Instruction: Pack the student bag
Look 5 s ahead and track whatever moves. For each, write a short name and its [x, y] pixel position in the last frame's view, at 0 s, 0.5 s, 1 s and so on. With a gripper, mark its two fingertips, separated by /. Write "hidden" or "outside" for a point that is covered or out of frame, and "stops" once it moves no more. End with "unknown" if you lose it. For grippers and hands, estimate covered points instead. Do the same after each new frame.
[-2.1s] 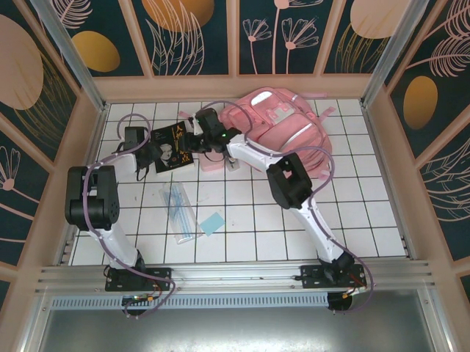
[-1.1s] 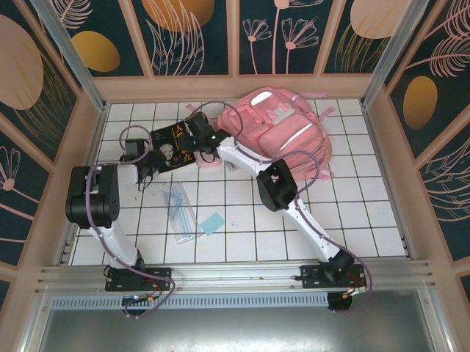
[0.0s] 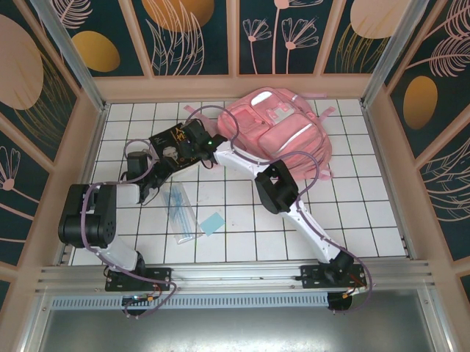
black book with yellow title: [176, 147] [178, 146] [179, 144] [183, 152] [196, 168] [210, 183] [211, 184] [211, 184] [212, 179] [220, 151] [226, 116]
clear packet of blue pens: [180, 213] [180, 213] [180, 213] [180, 215] [180, 221] [179, 228] stops
robot's left gripper: [167, 172]/[175, 163] [171, 166]/[178, 158] [174, 169]/[180, 161] [158, 123]/[168, 114] [165, 142]/[176, 135] [157, 155]/[169, 146] [174, 172]/[184, 166] [185, 178]/[190, 175] [185, 177]/[190, 173] [171, 156]/[186, 142] [185, 145]/[189, 128]
robot's right gripper: [185, 150]/[193, 148] [186, 150]/[195, 148] [188, 151]/[195, 150] [190, 159]/[198, 157] [201, 172]/[212, 169] [218, 179]/[234, 176] [236, 187]/[254, 190] [228, 188]/[239, 192] [232, 186]/[232, 186] [239, 153]/[240, 154] [249, 126]/[250, 127]

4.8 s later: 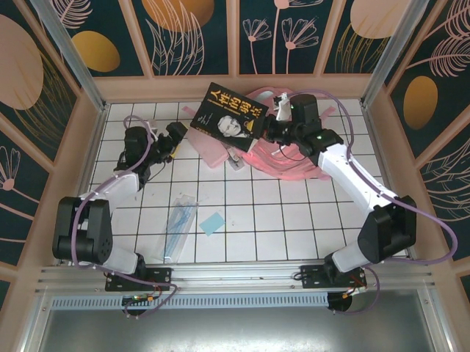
black book with yellow title: [228, 117] [222, 115] [211, 119] [216, 120] [222, 121] [298, 124] [354, 129] [353, 134] [361, 137] [327, 144] hidden
robot's left gripper: [179, 144]/[187, 128] [199, 139]/[200, 123] [200, 129]/[200, 128] [202, 127]/[202, 125] [208, 130]/[207, 128] [247, 126]/[258, 121] [283, 144]/[299, 151] [283, 153]/[288, 156] [278, 135]/[279, 135] [272, 111]/[272, 111] [272, 116]/[272, 116]
robot's right gripper: [250, 127]/[251, 128] [242, 127]/[243, 127] [237, 130]/[241, 134] [235, 133]/[245, 144] [235, 133]/[235, 134] [307, 116]/[308, 117] [355, 143]/[357, 145] [350, 145]/[352, 148] [362, 147]/[364, 150] [334, 161]/[335, 163] [286, 145]/[287, 147]

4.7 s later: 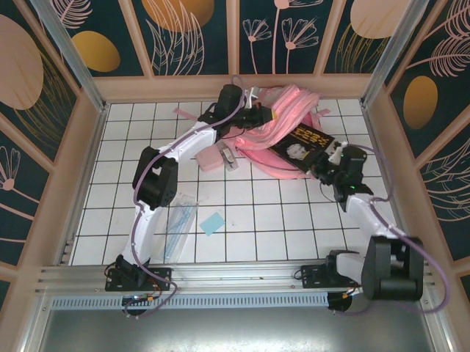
robot's left gripper: [273, 116]/[273, 115] [272, 116]/[273, 115] [273, 112]/[274, 111] [272, 112]/[279, 106] [228, 139]/[239, 130] [227, 152]/[234, 143] [224, 153]/[234, 144] [229, 150]/[231, 147] [234, 141]/[235, 140] [238, 144]/[238, 143] [238, 143]/[238, 143]
robot's right gripper: [305, 156]/[306, 158] [274, 135]/[275, 136] [277, 123]/[286, 140] [299, 142]/[319, 155] [277, 154]/[299, 161] [271, 152]/[292, 159] [270, 151]/[291, 159] [269, 152]/[290, 159] [251, 168]/[264, 171] [248, 170]/[256, 171] [245, 163]/[256, 162]

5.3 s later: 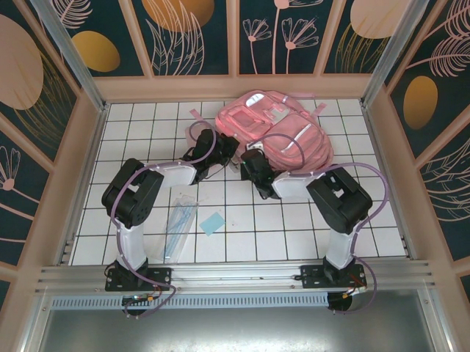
robot's left gripper: [238, 143]/[238, 142] [241, 139]/[241, 139] [237, 135]/[237, 135] [233, 126]/[243, 115] [238, 143]/[245, 133] [252, 142]/[252, 141] [247, 138]/[247, 137] [238, 135]/[250, 123] [225, 141]/[237, 126] [243, 141]/[244, 141] [239, 137]/[239, 137]
robot's right gripper: [251, 162]/[251, 162] [267, 171]/[267, 171] [283, 184]/[284, 184] [264, 175]/[264, 175] [244, 153]/[244, 153] [259, 170]/[259, 170] [296, 169]/[297, 169] [251, 172]/[251, 173] [233, 151]/[233, 151] [246, 171]/[246, 171] [295, 170]/[295, 170]

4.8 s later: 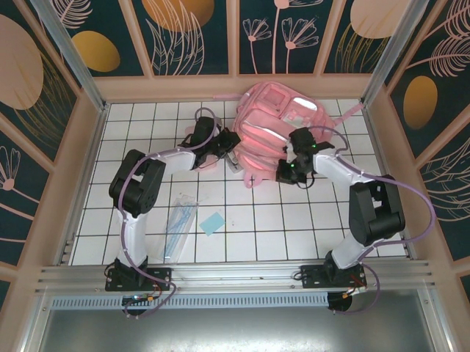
pink backpack: [282, 131] [281, 129] [286, 130] [291, 131] [296, 132] [293, 133] [287, 133] [272, 134] stops
small grey and white stapler: [231, 158] [231, 158] [231, 152] [231, 144] [231, 136] [226, 131] [220, 127] [209, 127] hidden hidden hidden
robot's left gripper: [238, 140]/[239, 139] [241, 139]/[241, 138] [229, 130]/[241, 120] [224, 143]/[236, 129] [249, 143]/[250, 143] [241, 137]/[241, 137] [238, 136]/[239, 136] [216, 134]/[227, 123] [232, 127]/[247, 122] [233, 144]/[247, 139] [234, 145]/[247, 140]
robot's right gripper: [279, 180]/[279, 180] [299, 168]/[300, 168] [260, 172]/[261, 172] [242, 159]/[242, 159] [256, 174]/[256, 174] [297, 185]/[298, 185] [302, 177]/[307, 179] [297, 156]/[317, 167] [285, 155]/[292, 157] [278, 159]/[288, 161] [278, 158]/[280, 159]

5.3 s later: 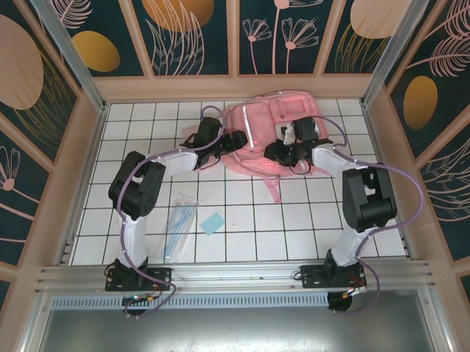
pink backpack: [272, 134] [272, 134] [271, 134] [270, 134] [267, 131] [269, 129] [269, 128] [268, 128] [266, 128] stops
robot's left gripper: [233, 145]/[246, 139] [242, 146]/[256, 145] [262, 155]/[272, 159] [260, 159]/[274, 162] [260, 165]/[272, 167] [255, 158]/[271, 160] [263, 154]/[275, 155] [267, 153]/[273, 154] [263, 155]/[268, 156] [257, 156]/[264, 158] [249, 159]/[256, 160]
robot's right gripper: [265, 155]/[269, 157] [297, 146]/[309, 154] [293, 150]/[304, 159] [293, 149]/[303, 159] [296, 149]/[301, 154] [300, 142]/[300, 143] [298, 140]/[298, 140] [298, 140]/[298, 140] [296, 142]/[296, 142] stops

